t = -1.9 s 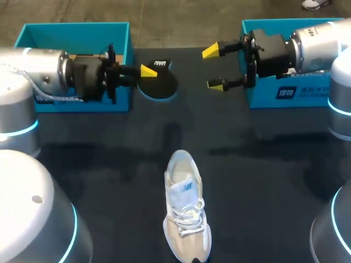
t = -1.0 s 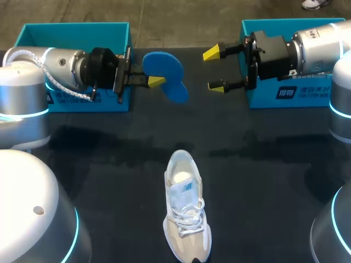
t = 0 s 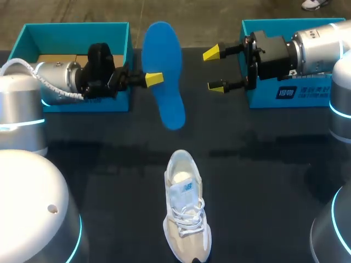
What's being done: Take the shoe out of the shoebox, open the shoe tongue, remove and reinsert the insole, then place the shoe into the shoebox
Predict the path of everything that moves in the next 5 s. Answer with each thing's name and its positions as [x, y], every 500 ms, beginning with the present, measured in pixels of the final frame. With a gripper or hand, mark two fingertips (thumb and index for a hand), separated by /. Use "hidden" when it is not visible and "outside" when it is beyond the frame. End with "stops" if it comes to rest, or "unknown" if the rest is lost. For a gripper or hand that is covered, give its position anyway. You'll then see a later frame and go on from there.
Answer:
black and blue insole: [164, 75] [162, 81] [171, 92] [169, 93] [169, 94] [169, 95] stops
robot's left gripper: [163, 75]/[162, 76] [159, 78]/[159, 78] [167, 85]/[167, 84] [165, 83]/[165, 82] stops
robot's right gripper: [203, 59]/[208, 85] [203, 59]/[208, 85] [203, 59]/[208, 85] [203, 59]/[208, 85] [204, 59]/[208, 85] [204, 59]/[208, 85] [204, 50]/[215, 75] [186, 31]/[210, 55] [162, 22]/[195, 40] [144, 30]/[182, 37] [141, 27]/[181, 27]

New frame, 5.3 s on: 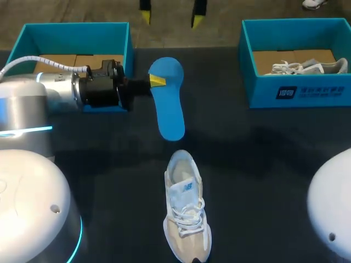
black and blue insole: [168, 97] [168, 97] [168, 97] [168, 97] [168, 97] [168, 97] [167, 88] [159, 75] [150, 62] [141, 56] [144, 56]
robot's left gripper: [165, 84]/[165, 82] [165, 84]/[165, 82] [165, 84]/[165, 82] [165, 84]/[165, 82] [165, 84]/[165, 82] [165, 84]/[165, 82] [166, 79]/[165, 78] [160, 70]/[160, 69] [150, 58]/[149, 59] [141, 62]/[140, 63] [143, 63]/[143, 65]
robot's right gripper: [150, 25]/[190, 27] [169, 27]/[205, 40] [179, 31]/[208, 51] [186, 35]/[206, 61] [193, 42]/[205, 70] [196, 46]/[204, 75] stops

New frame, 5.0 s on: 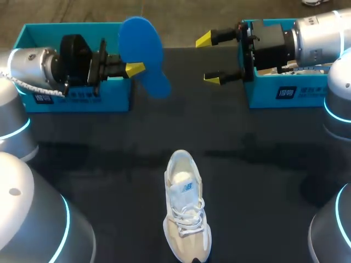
black and blue insole: [144, 56] [148, 70] [153, 72] [157, 75] [161, 74] [164, 72] [167, 72] [169, 72] [171, 72] [171, 74] [171, 76]
robot's left gripper: [143, 63]/[143, 65] [148, 73]/[148, 75] [153, 72]/[153, 74] [154, 72]/[154, 73] [160, 74]/[160, 75] [163, 71]/[162, 73] [165, 71]/[165, 72] [167, 70]/[167, 72] [169, 70]/[169, 72] [168, 71]/[168, 73] [169, 73]/[169, 74]
robot's right gripper: [196, 46]/[203, 75] [196, 46]/[204, 75] [196, 46]/[203, 75] [196, 47]/[203, 75] [196, 47]/[203, 76] [193, 55]/[199, 81] [182, 64]/[190, 88] [173, 70]/[184, 91] [169, 74]/[177, 87] [171, 79]/[176, 87] [170, 82]/[174, 89]

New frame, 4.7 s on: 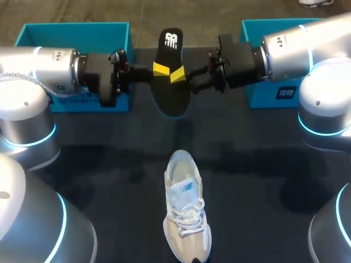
black and blue insole: [171, 75] [172, 76] [173, 75] [175, 76] [176, 77] [178, 79] [179, 78] [180, 83] [184, 90] [187, 96] [191, 101]
robot's left gripper: [168, 73]/[168, 74] [170, 74]/[170, 76] [171, 74]/[171, 75] [172, 74]/[172, 75] [173, 71]/[173, 79] [157, 74]/[151, 98] [150, 74]/[143, 99] [145, 78]/[134, 107] [137, 101]/[123, 132] [142, 104]/[126, 133] [143, 118]/[131, 146]
robot's right gripper: [171, 80]/[176, 88] [170, 83]/[174, 90] [174, 85]/[177, 91] [173, 86]/[175, 89] [175, 86]/[175, 87] [179, 89]/[179, 90] [179, 92]/[179, 93] [181, 98]/[181, 98] [185, 109]/[185, 109] [187, 113]/[187, 113] [192, 122]/[192, 122]

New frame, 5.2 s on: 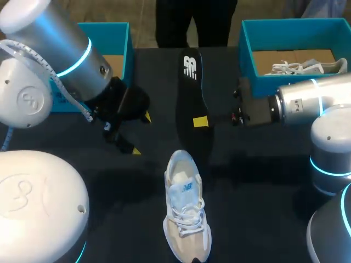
black and blue insole: [194, 104] [193, 117] [189, 120] [185, 124] [180, 126] [178, 130] [178, 134] [179, 139] [178, 139] [179, 134] [180, 134]
hand on the left: outside [140, 10]/[138, 17] [90, 18]/[85, 22] [94, 18]/[89, 23] [98, 17]/[92, 22] [99, 20]/[93, 24] [96, 20]/[90, 23] [91, 19]/[84, 23] stops
hand on the right: outside outside outside outside outside [149, 5]/[152, 10] [170, 14]/[173, 20] [168, 22]/[172, 27] [168, 21]/[172, 26] [165, 22]/[169, 27] [165, 22]/[169, 28]
robot's left gripper: [146, 124]/[137, 152] [148, 135]/[139, 162] [150, 141]/[138, 166] [148, 150]/[136, 174] [151, 159]/[138, 183] [153, 164]/[140, 187] [154, 165]/[141, 189] stops
robot's right gripper: [194, 123]/[194, 123] [193, 135]/[193, 134] [188, 138]/[188, 138] [185, 142]/[185, 142] [179, 144]/[179, 144] [175, 150]/[176, 149] [177, 152]/[178, 152] [177, 157]/[178, 157] [176, 160]/[176, 160] [176, 153]/[177, 153] [181, 151]/[181, 151]

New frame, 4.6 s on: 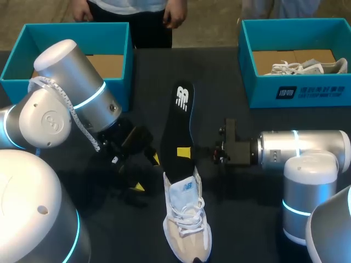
black and blue insole: [179, 133] [181, 134] [183, 135] [183, 136] [184, 137] [185, 138] [185, 140] [183, 140] [182, 141] [182, 146] [182, 150]
robot's right gripper: [177, 152]/[177, 152] [181, 152]/[181, 151] [181, 153]/[182, 152] [182, 154]/[182, 154] [183, 155]/[183, 154] [185, 156]/[185, 156] [184, 157]/[184, 157] [182, 158]/[182, 158] [182, 159]/[182, 158] [181, 163]/[181, 162] [181, 168]/[181, 168]

